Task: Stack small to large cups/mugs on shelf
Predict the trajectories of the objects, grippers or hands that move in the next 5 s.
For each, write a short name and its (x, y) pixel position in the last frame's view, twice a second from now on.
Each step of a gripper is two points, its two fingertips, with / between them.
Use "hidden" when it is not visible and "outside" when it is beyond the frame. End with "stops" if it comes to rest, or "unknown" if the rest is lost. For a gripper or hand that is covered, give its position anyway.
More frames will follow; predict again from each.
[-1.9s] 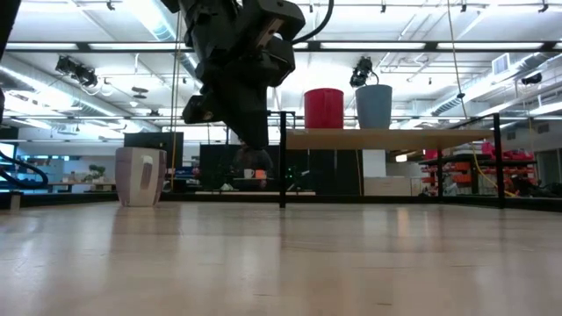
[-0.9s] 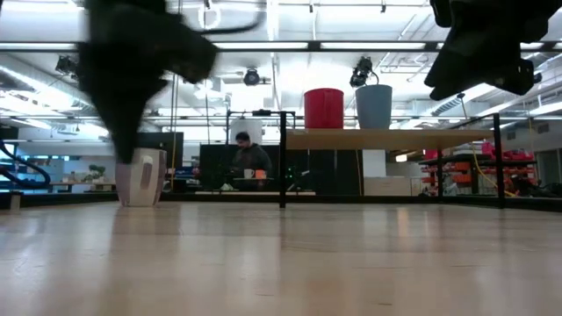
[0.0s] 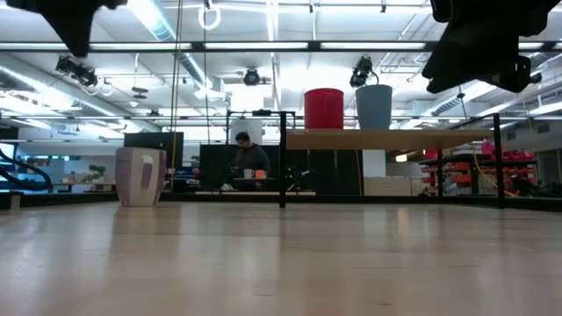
robot's left gripper: (82, 58)/(83, 58) (122, 110)/(125, 110) (127, 141)/(132, 140) (137, 154)/(145, 153) (140, 155)/(148, 153) (142, 132)/(148, 131) (123, 148)/(130, 148) (135, 155)/(142, 154) (138, 155)/(144, 154) (133, 160)/(140, 159) (126, 171)/(129, 171)
robot's right gripper: (426, 79)/(431, 93) (412, 77)/(418, 91) (404, 78)/(410, 91) (400, 80)/(407, 93) (400, 80)/(407, 93) (395, 84)/(402, 96) stops

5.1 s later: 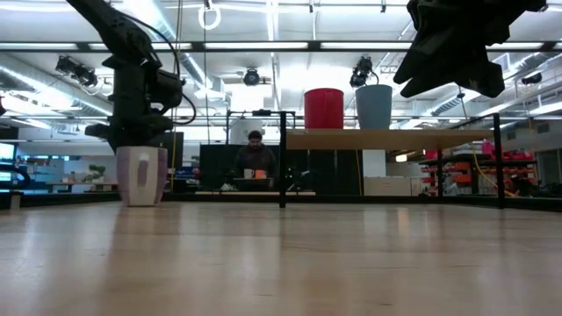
purple and white mug: (141, 176) (156, 173) (182, 161) (203, 149) (208, 155) (227, 154) (229, 169) stops
robot's left gripper: (128, 171)/(129, 171) (143, 170)/(144, 169) (173, 162)/(174, 162) (188, 152)/(190, 151) (193, 158)/(195, 158) (210, 157)/(213, 155) (209, 157)/(217, 153) (209, 157)/(217, 152) (215, 133)/(224, 125) (169, 124)/(175, 121) (139, 146)/(140, 145)
robot's right gripper: (396, 84)/(404, 97) (397, 84)/(404, 97) (423, 104)/(429, 115) (385, 120)/(389, 133) (281, 130)/(286, 145) (272, 142)/(278, 155) (275, 148)/(282, 160) (276, 150)/(283, 162) (281, 156)/(288, 168) (284, 158)/(291, 170) (299, 160)/(307, 173)

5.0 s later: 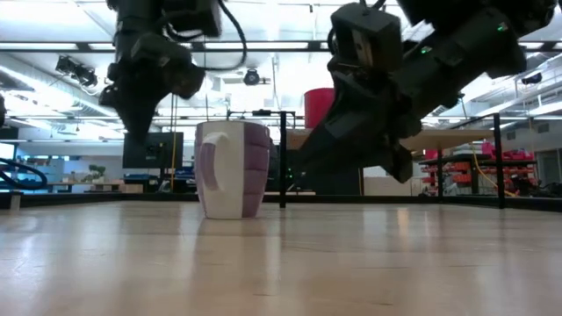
purple and white mug: (232, 169) (232, 169) (234, 169) (286, 169) (338, 169) (391, 169) (396, 169) (396, 169) (393, 169) (386, 169) (385, 169)
robot's left gripper: (139, 146)/(140, 145) (163, 163)/(165, 160) (195, 151)/(196, 150) (217, 153)/(218, 151) (268, 136)/(269, 134) (323, 140)/(324, 137) (328, 148)/(329, 146) stops
robot's right gripper: (299, 160)/(307, 173) (304, 155)/(312, 168) (293, 166)/(303, 178) (311, 174)/(321, 184) (380, 134)/(388, 144) (468, 151)/(476, 163) (472, 142)/(480, 154) (462, 127)/(468, 142) (422, 120)/(427, 134) (427, 130)/(434, 143) (471, 100)/(476, 116)

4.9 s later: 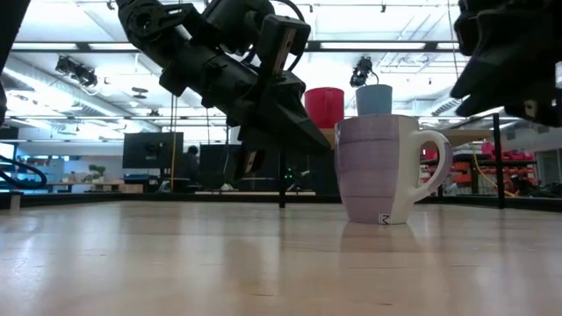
purple and white mug: (385, 169) (385, 169) (385, 169) (383, 169) (372, 169) (372, 169) (372, 169) (372, 169) (372, 166) (371, 163) (371, 160)
robot's right gripper: (452, 100)/(457, 116) (534, 101)/(541, 118) (457, 146)/(464, 162) (425, 151)/(431, 167) (395, 159)/(403, 175) (424, 95)/(430, 117) (421, 107)/(426, 131) (397, 129)/(403, 151) (377, 131)/(383, 151) (374, 138)/(377, 146) (371, 130)/(372, 135)

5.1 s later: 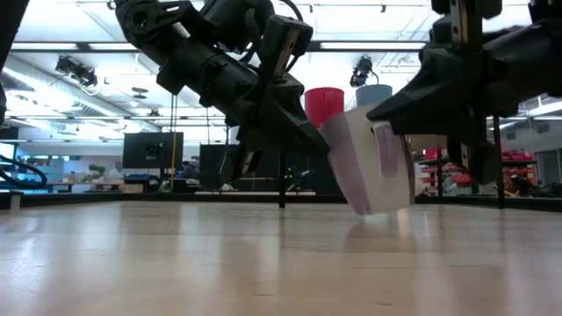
purple and white mug: (371, 159) (384, 79) (423, 54) (433, 64) (429, 75) (426, 92) (428, 103) (433, 107) stops
robot's right gripper: (370, 125)/(372, 130) (383, 48)/(384, 52) (423, 26)/(423, 30) (429, 43)/(429, 45) (424, 54)/(425, 56) (417, 71)/(418, 73) (419, 84)/(420, 86) (422, 90)/(423, 93) (422, 90)/(426, 98) (422, 81)/(427, 91) (425, 89)/(431, 101)

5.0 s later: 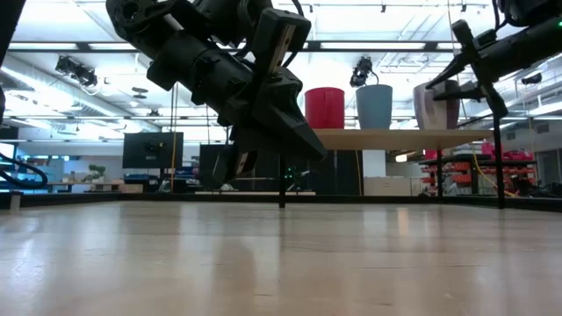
purple and white mug: (436, 106) (436, 106) (436, 106) (436, 106) (435, 106) (434, 106) (422, 108) stops
robot's left gripper: (322, 156)/(323, 154) (322, 157)/(324, 154) (322, 158)/(324, 153) (322, 160)/(324, 156) (322, 160)/(324, 157) (322, 161)/(324, 158) (322, 161)/(324, 157) (319, 164)/(321, 161) stops
robot's right gripper: (425, 89)/(431, 101) (425, 90)/(433, 103) (440, 75)/(449, 88) (464, 59)/(471, 65) (461, 85)/(461, 85) (460, 90)/(460, 90) (447, 97)/(447, 97) (445, 94)/(445, 94) (441, 78)/(441, 78) (434, 91)/(434, 91) (444, 94)/(444, 94)

